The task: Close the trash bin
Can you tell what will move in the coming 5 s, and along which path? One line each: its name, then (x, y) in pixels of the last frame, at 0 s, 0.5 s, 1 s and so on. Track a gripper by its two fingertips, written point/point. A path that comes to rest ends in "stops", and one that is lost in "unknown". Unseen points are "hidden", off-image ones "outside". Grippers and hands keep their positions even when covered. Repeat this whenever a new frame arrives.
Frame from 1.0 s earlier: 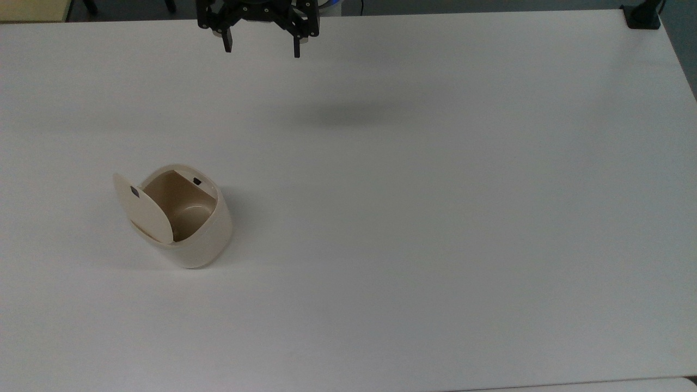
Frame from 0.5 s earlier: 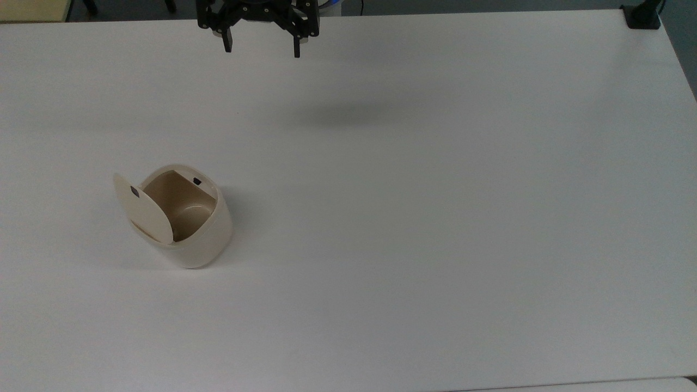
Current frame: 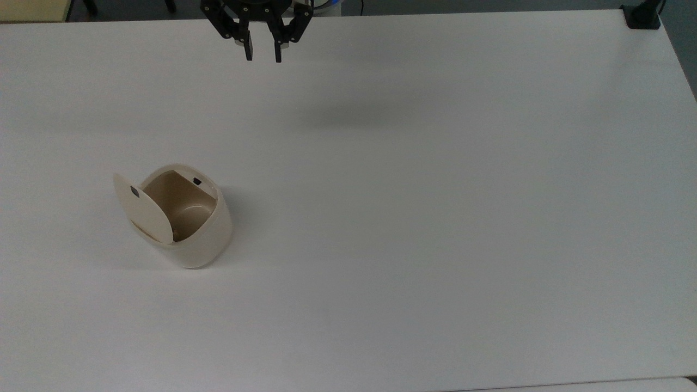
beige trash bin lid: (144, 209) (144, 209) (144, 209) (144, 209) (144, 209) (144, 209) (162, 205) (172, 204) stops
gripper: (250, 56)/(278, 57) (264, 58)/(265, 58) (228, 98)/(229, 98) (139, 149)/(140, 149) (88, 185)/(88, 186) (112, 200)/(112, 200) (154, 196)/(155, 196) (182, 192)/(182, 192) (184, 191)/(184, 191) (185, 191)/(185, 191) (199, 174)/(201, 175)

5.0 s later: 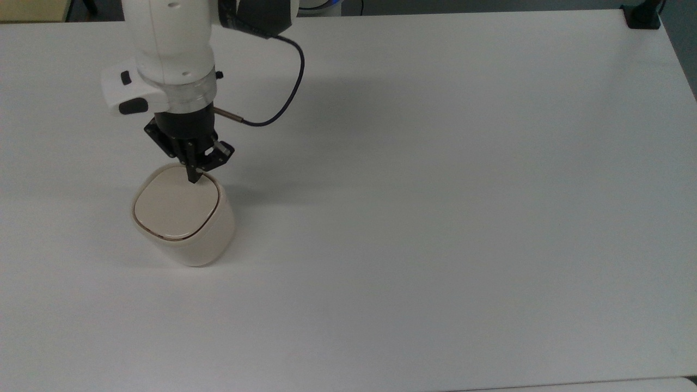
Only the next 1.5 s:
gripper: (196, 178)/(198, 178) (252, 117)/(254, 118) (280, 70)/(285, 71) (262, 57)/(298, 60)

